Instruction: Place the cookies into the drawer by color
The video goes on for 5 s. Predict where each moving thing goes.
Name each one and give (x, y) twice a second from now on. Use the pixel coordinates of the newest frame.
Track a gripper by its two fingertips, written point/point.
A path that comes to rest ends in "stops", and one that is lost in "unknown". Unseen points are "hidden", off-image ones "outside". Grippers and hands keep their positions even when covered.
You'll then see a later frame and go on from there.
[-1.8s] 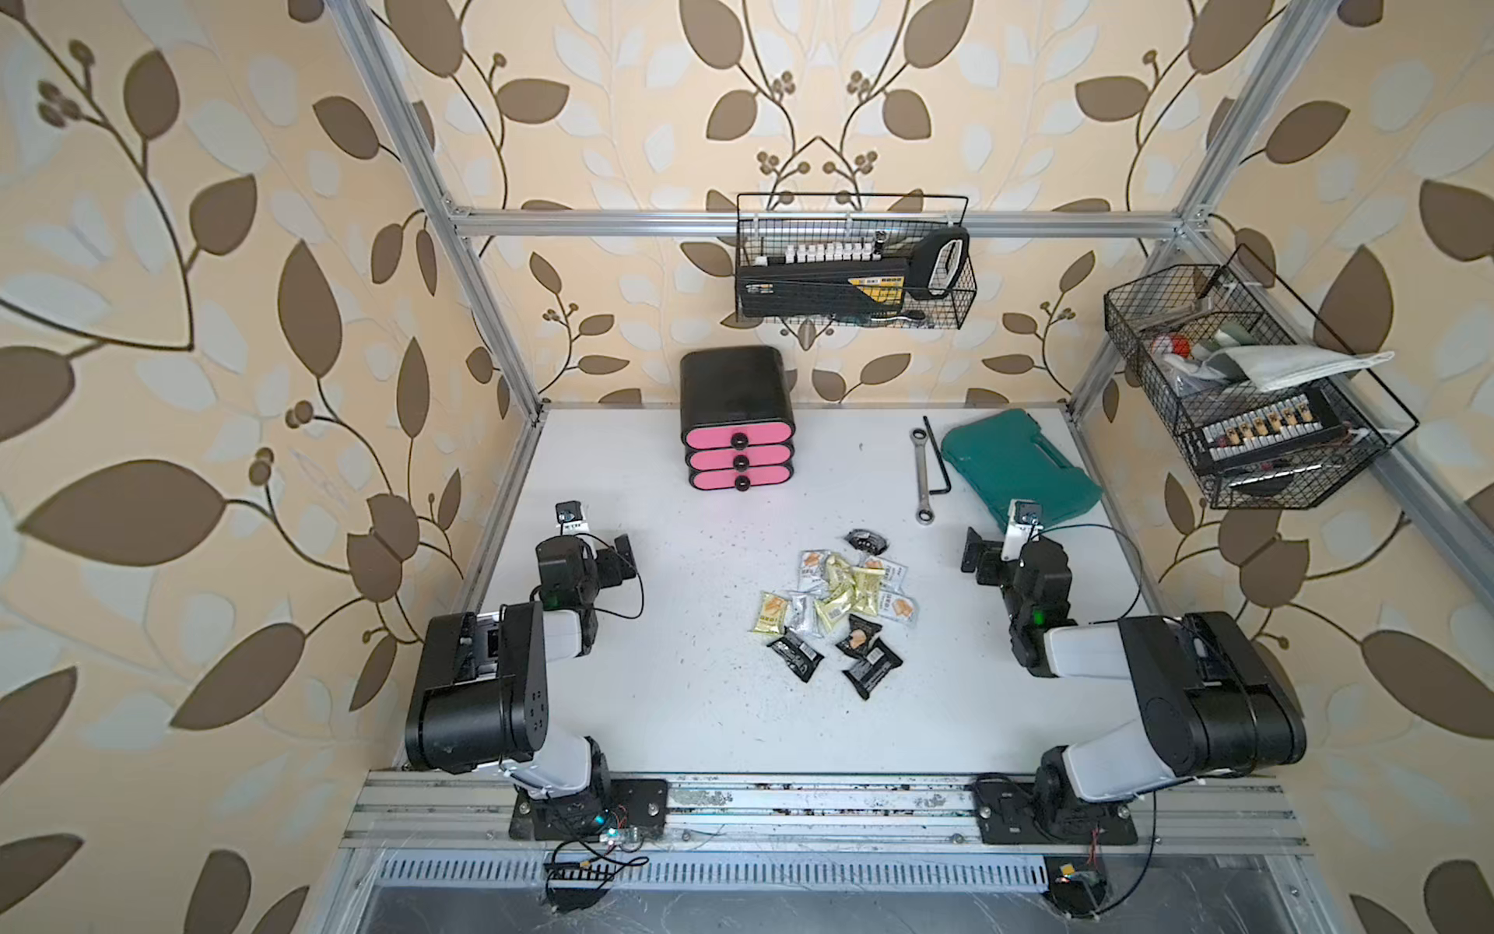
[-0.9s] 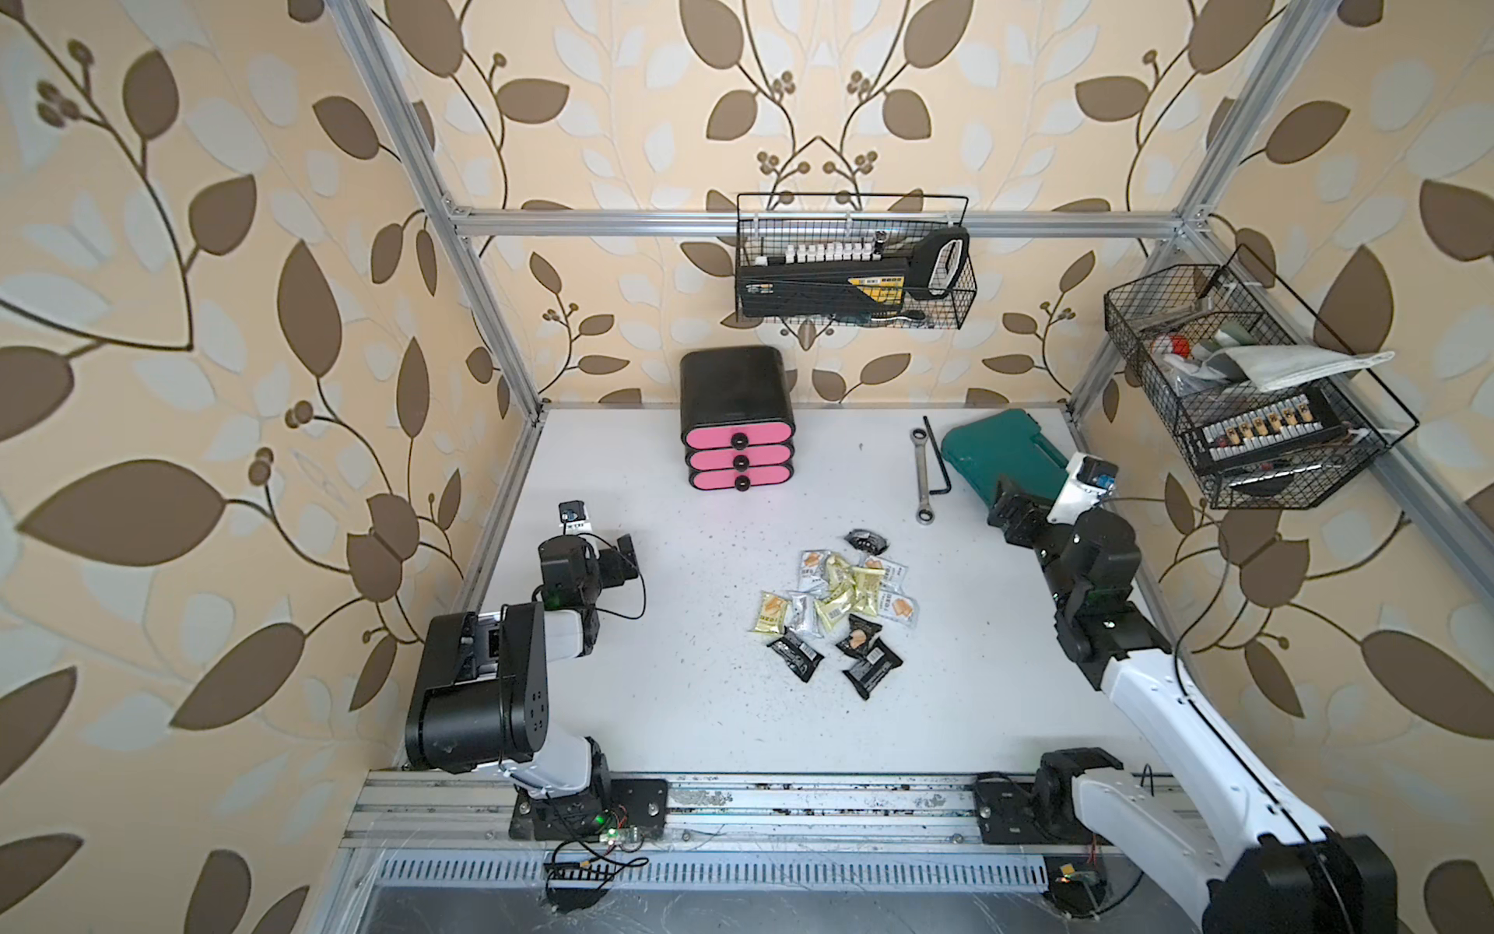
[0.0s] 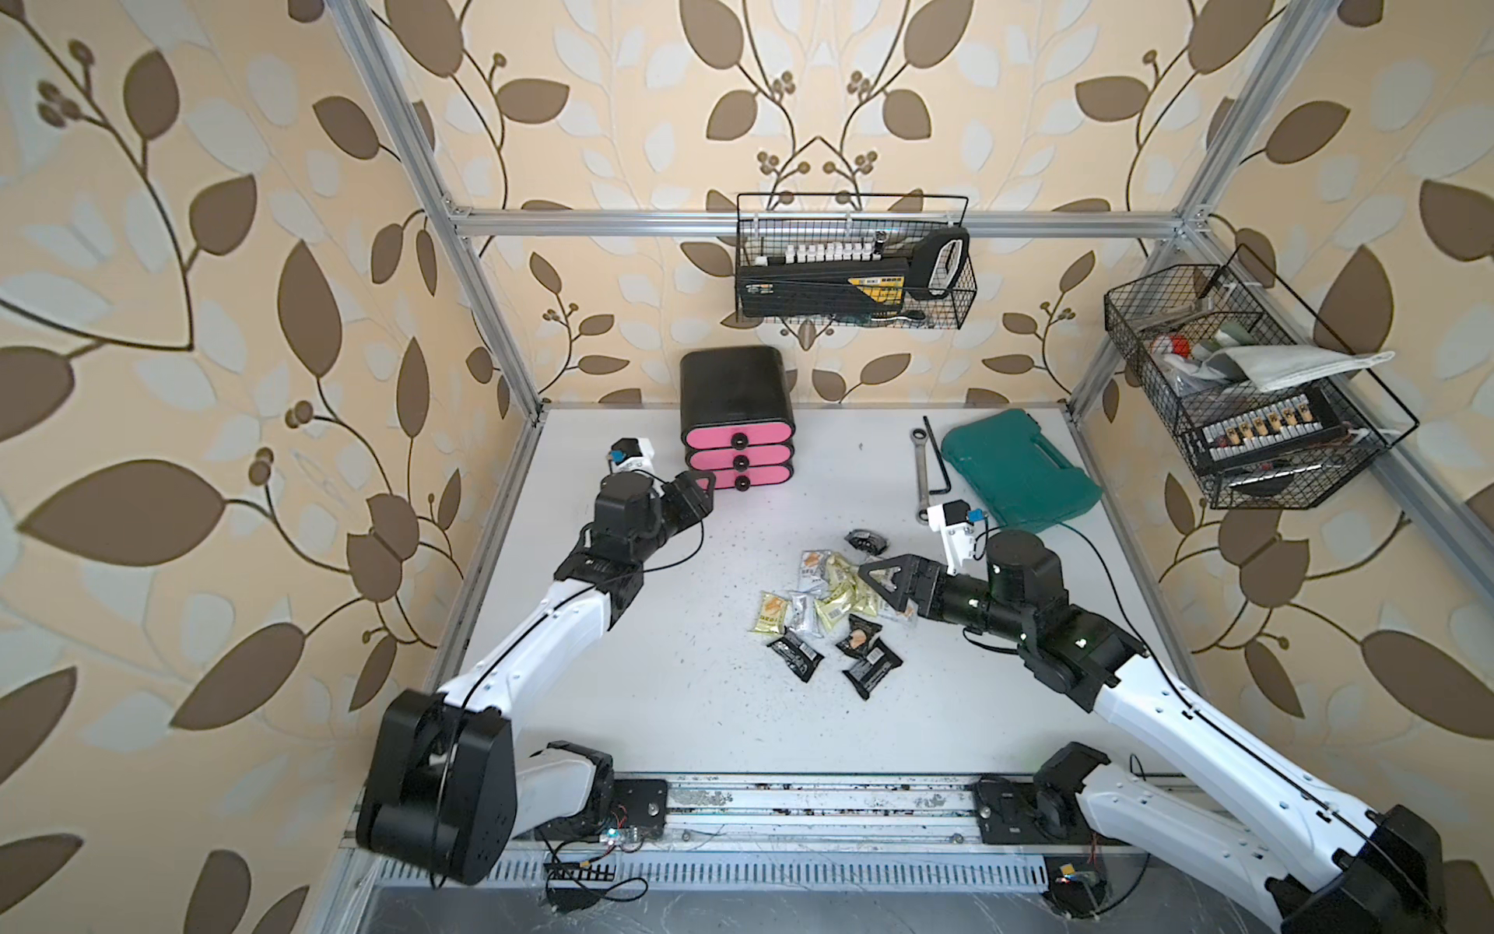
pink drawer with black knob: (735, 406) (735, 406) (735, 406) (735, 406) (735, 413) (739, 446) (735, 460) stops
robot's left gripper: (684, 489)/(709, 474) (714, 459)/(730, 442) (725, 448)/(741, 429) (736, 447)/(748, 431) (737, 457)/(747, 446) (742, 499)/(754, 487) (721, 520)/(746, 500) (752, 528)/(787, 513) (751, 618)/(792, 622) (759, 610)/(791, 617) (769, 612)/(787, 615)
robot's right gripper: (861, 571)/(891, 580) (889, 571)/(917, 587) (894, 572)/(924, 591) (899, 572)/(929, 591) (904, 573)/(935, 592) stops

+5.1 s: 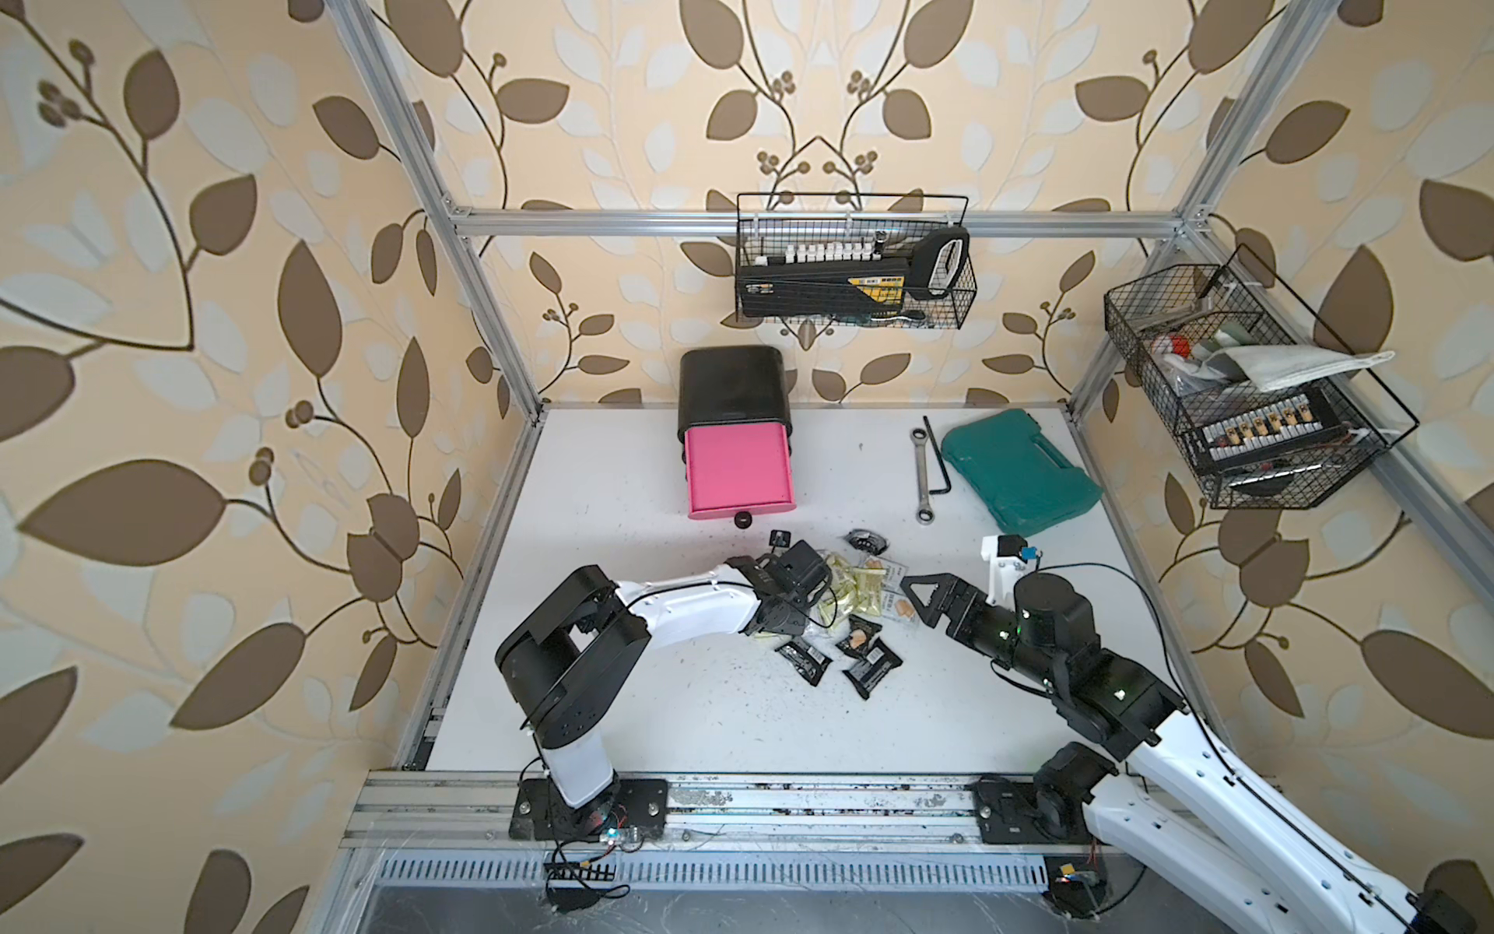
yellow cookie packet: (768, 621) hidden hidden hidden (705, 490) hidden (705, 490) (705, 490) (705, 490) hidden hidden
robot's left gripper: (768, 611)/(785, 614) (770, 519)/(788, 520) (695, 451)/(711, 450) (695, 474)/(719, 472) (703, 459)/(731, 454) (823, 531)/(850, 544) (835, 575)/(861, 594) (834, 599)/(854, 615) (837, 606)/(849, 614) (836, 545)/(849, 551) (741, 449)/(755, 451)

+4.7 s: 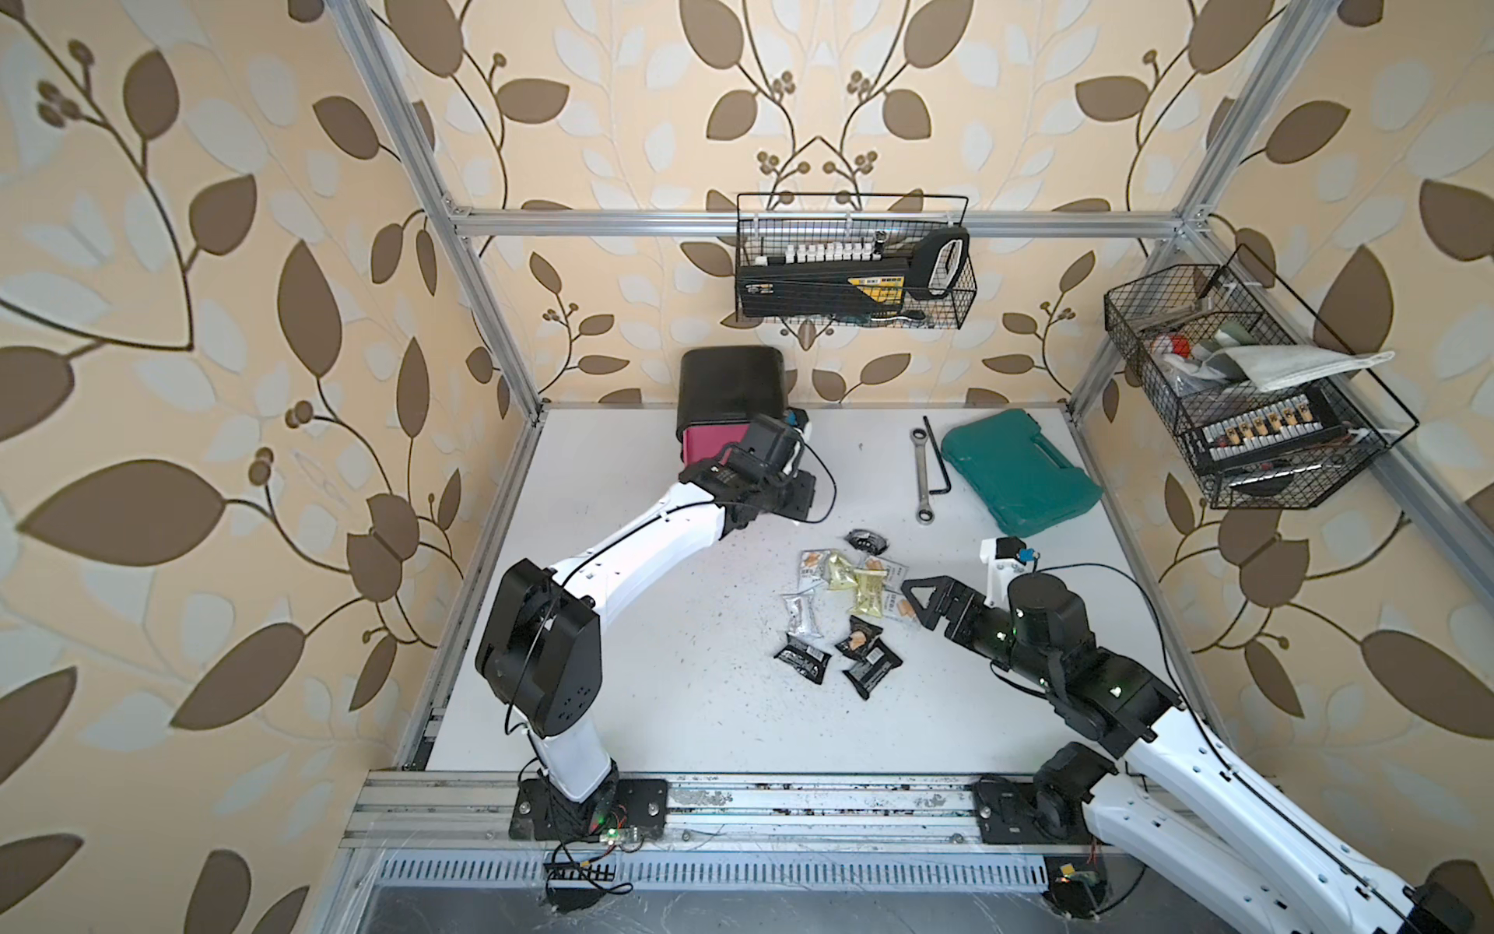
yellow cookie packet: (840, 574) (840, 574) (840, 574) (840, 574) (840, 574) hidden hidden (797, 501) (759, 472) (749, 483) (749, 486)
robot's left gripper: (796, 489)/(810, 493) (732, 458)/(746, 460) (726, 470)/(748, 471) (706, 450)/(763, 449) (688, 465)/(749, 475) (672, 480)/(734, 497) (669, 481)/(731, 497) (661, 475)/(725, 491) stops
robot's right gripper: (904, 586)/(943, 607) (903, 585)/(942, 605) (904, 584)/(943, 604) (880, 561)/(925, 577) (831, 553)/(864, 559) (826, 575)/(852, 576) (834, 574)/(844, 575) (793, 507)/(803, 506) (748, 472)/(757, 471) (741, 481)/(759, 480) (760, 467)/(788, 465)

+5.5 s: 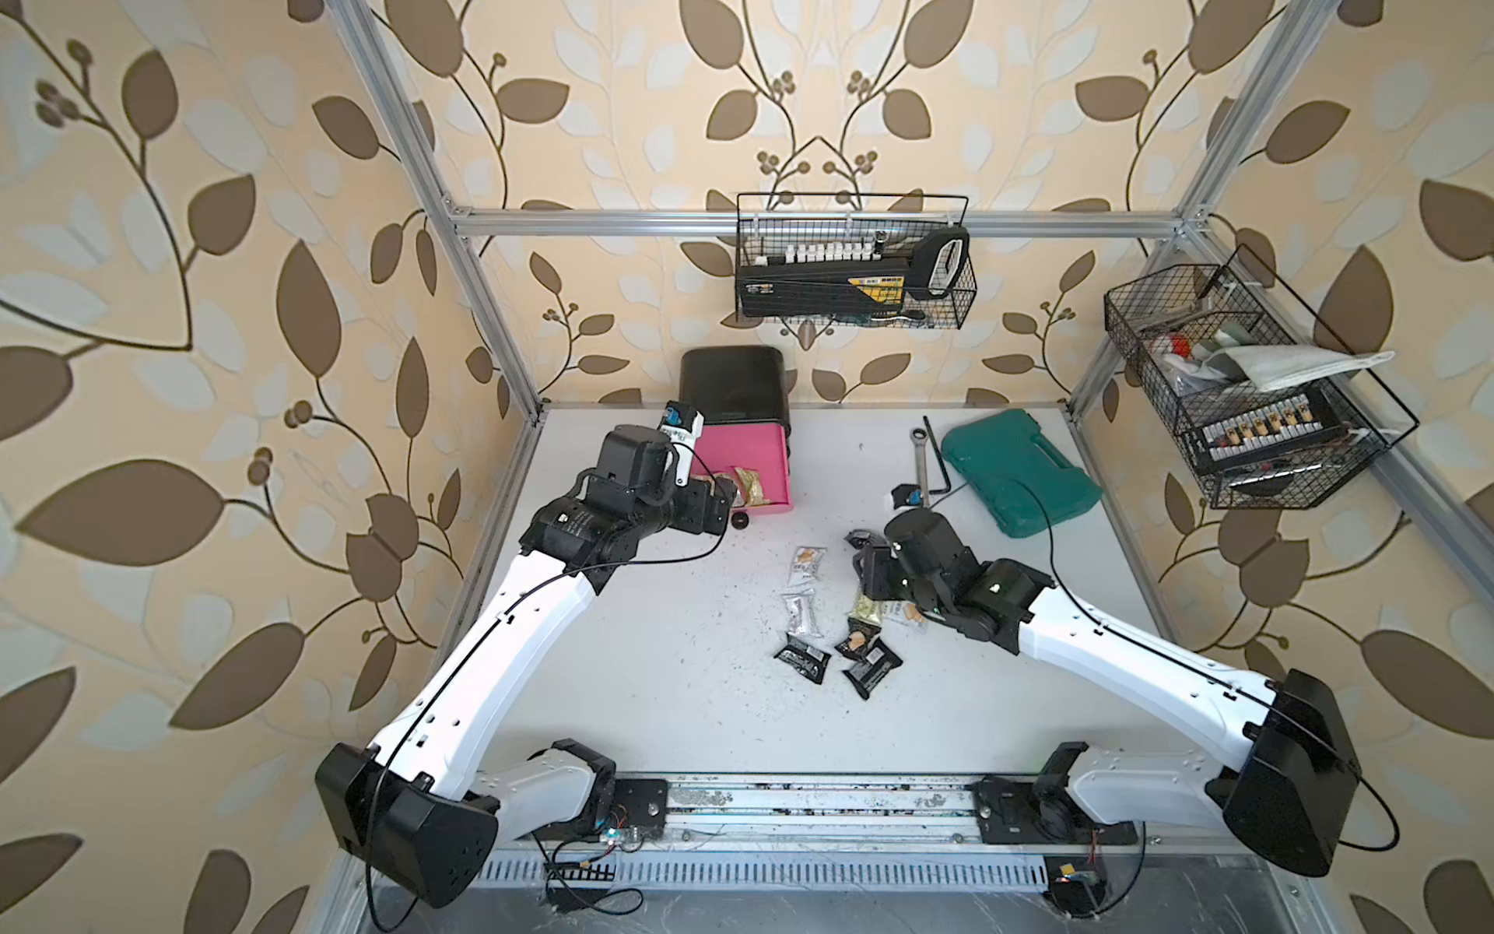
yellow cookie packet: (868, 602) hidden hidden hidden hidden hidden hidden hidden (761, 455) stops
robot's right gripper: (854, 558)/(883, 558) (858, 611)/(887, 616) (847, 595)/(887, 602) (849, 588)/(875, 594) (854, 580)/(871, 583) (818, 506)/(836, 505) (760, 451)/(774, 448) (756, 448)/(770, 446) (752, 447)/(781, 443) (776, 517)/(795, 524) (736, 540)/(746, 553)

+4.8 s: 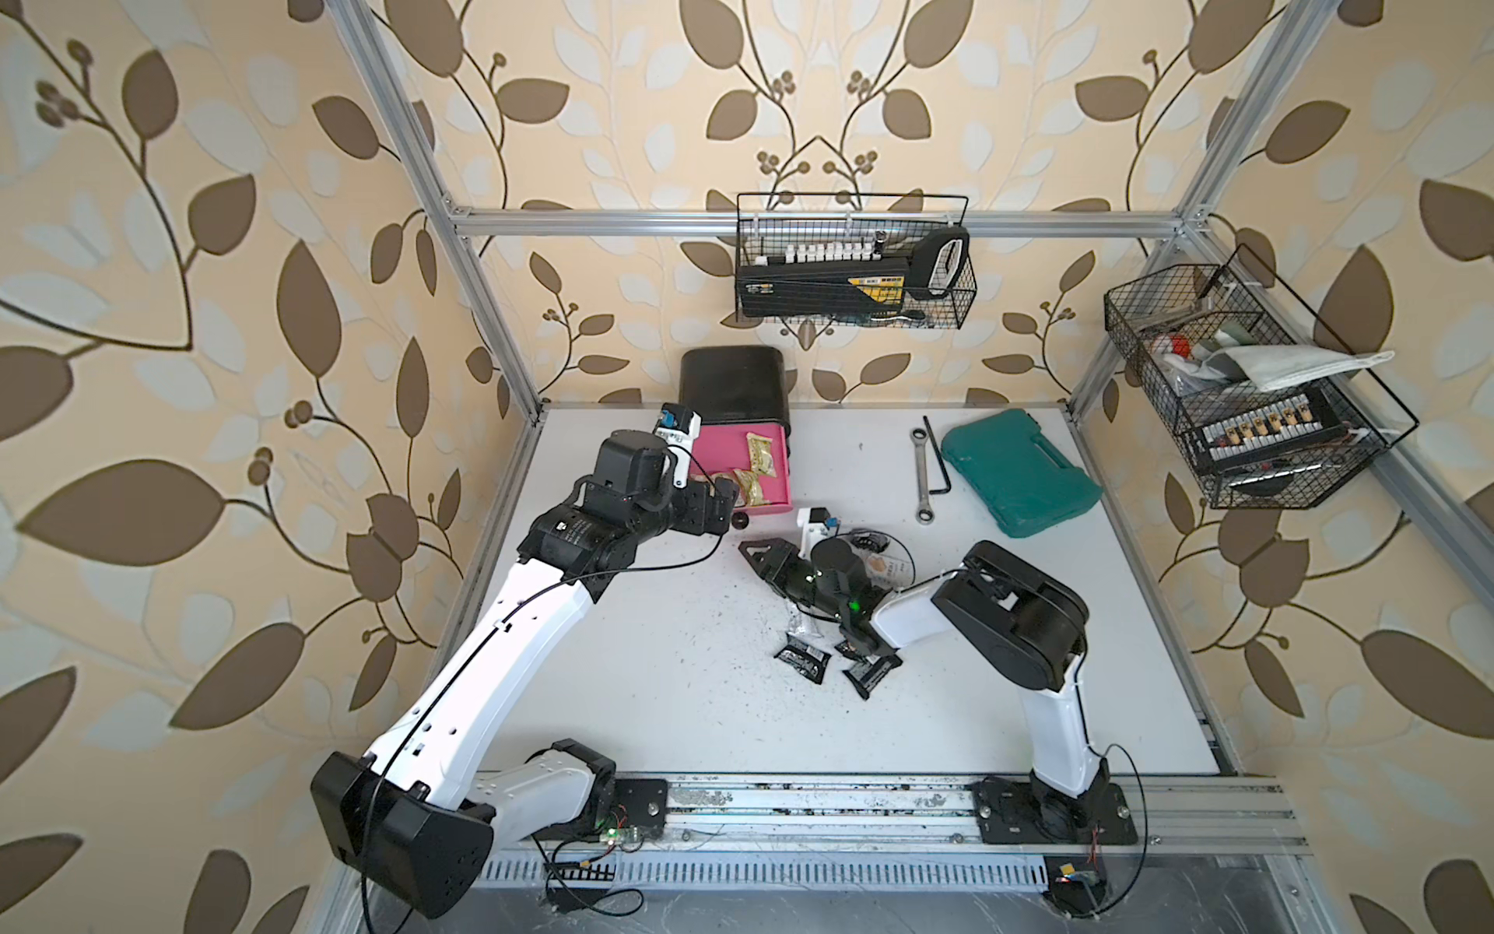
pink drawer with black knob: (738, 469) (738, 469) (736, 469) (735, 469) (735, 466) (735, 454) (735, 424) (735, 404) stops
yellow cookie packet: (728, 488) (728, 488) (726, 488) (726, 488) (725, 485) (723, 472) (721, 441) hidden hidden hidden hidden
yellow cookie packet: (749, 486) (749, 486) (747, 486) (747, 486) (746, 483) (744, 470) (742, 439) hidden hidden hidden hidden
yellow cookie packet: (761, 455) (761, 455) (759, 455) (757, 455) (756, 452) (756, 441) (756, 416) hidden hidden hidden hidden
robot's right gripper: (742, 545)/(753, 556) (739, 524)/(746, 539) (737, 512)/(741, 522) (736, 512)/(738, 521) (738, 511)/(740, 518) (733, 499)/(736, 506) (737, 459)/(740, 467) (735, 432)/(740, 441) (729, 430)/(743, 445) (745, 448)/(759, 462) (730, 448)/(742, 463)

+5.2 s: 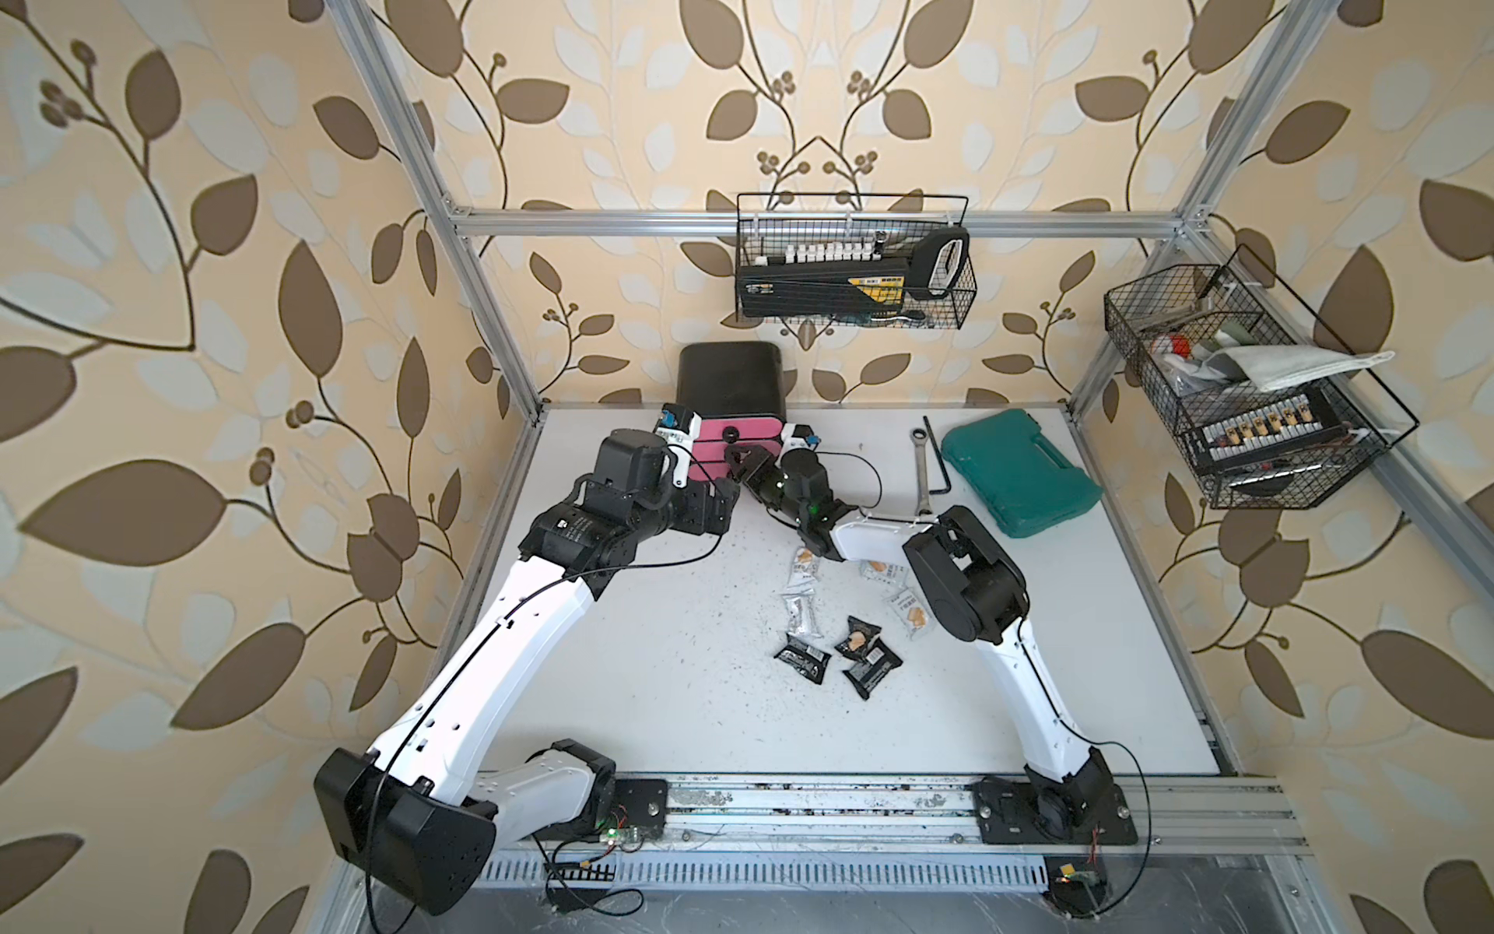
pink drawer with black knob: (733, 425) (733, 421) (733, 420) (733, 420) (733, 420) (733, 420) (733, 420) (733, 421) (736, 435) (739, 464) (742, 479)
robot's right gripper: (729, 446)/(741, 461) (731, 448)/(739, 458) (735, 470)/(741, 477) (742, 518)/(749, 525) (741, 468)/(751, 482) (741, 462)/(750, 479) (740, 456)/(745, 471) (739, 451)/(742, 463) (742, 465)/(745, 475) (741, 511)/(750, 526) (760, 521)/(771, 538)

